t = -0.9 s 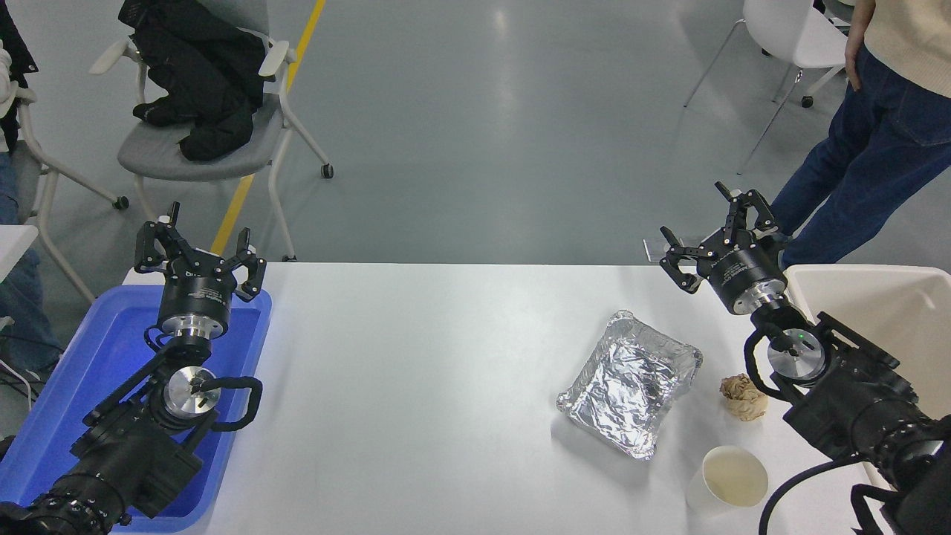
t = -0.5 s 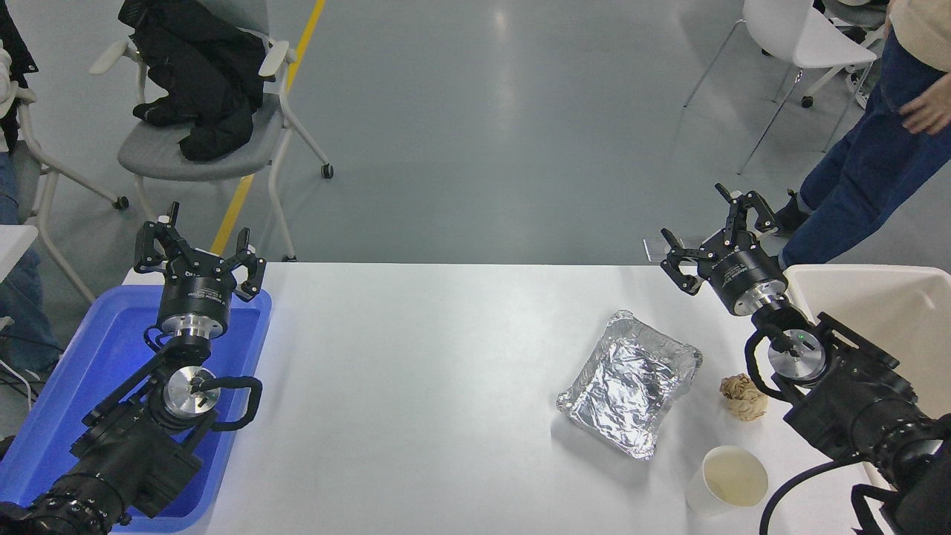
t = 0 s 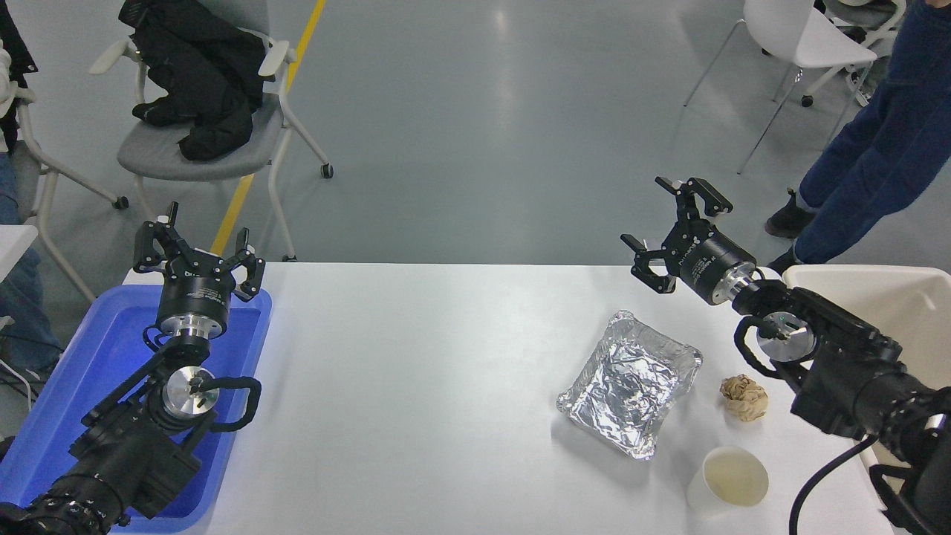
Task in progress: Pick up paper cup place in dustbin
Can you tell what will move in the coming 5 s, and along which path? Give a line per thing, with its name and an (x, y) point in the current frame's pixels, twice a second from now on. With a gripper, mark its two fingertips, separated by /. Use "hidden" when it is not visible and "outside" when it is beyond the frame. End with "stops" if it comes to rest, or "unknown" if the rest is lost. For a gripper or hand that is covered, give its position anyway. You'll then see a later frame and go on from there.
robot's right gripper: (656, 184)/(623, 236) (667, 149)/(667, 207) (692, 199)/(733, 232) (748, 295)/(815, 299) (746, 291)/(828, 303) (755, 303)/(842, 313) (797, 418)/(875, 413) (780, 448)/(844, 436) (765, 460)/(826, 451) (745, 469)/(803, 464) (741, 486)/(761, 485)

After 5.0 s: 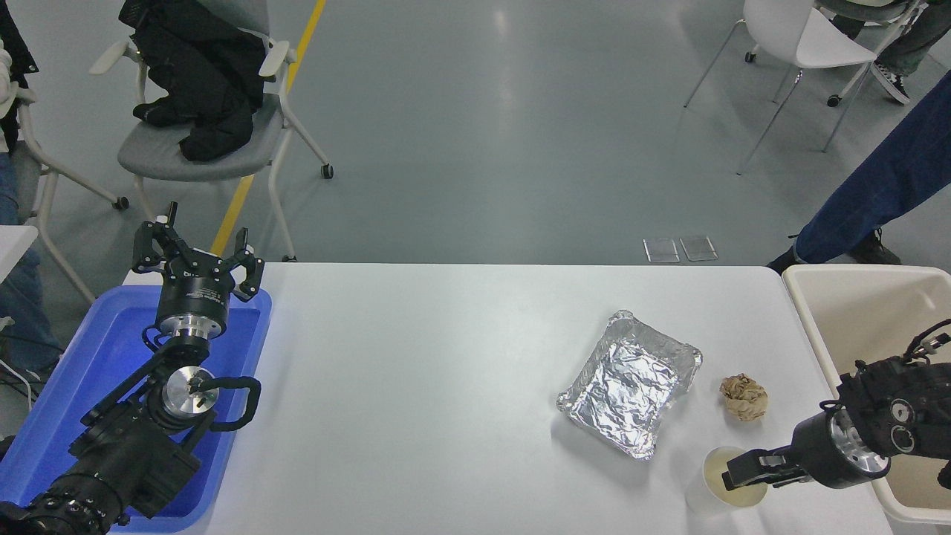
white paper cup: (728, 481) (734, 481) (762, 461) (857, 400) (896, 360) (930, 326) (936, 327) (909, 372) (873, 412) hidden hidden
robot's right gripper: (741, 486)/(761, 485) (752, 487)/(752, 487) (771, 472)/(771, 472) (871, 409)/(871, 409) (929, 369)/(929, 369) outside outside (949, 366)/(949, 366) (893, 388)/outside (871, 355)/(942, 366) (782, 342)/(843, 344)

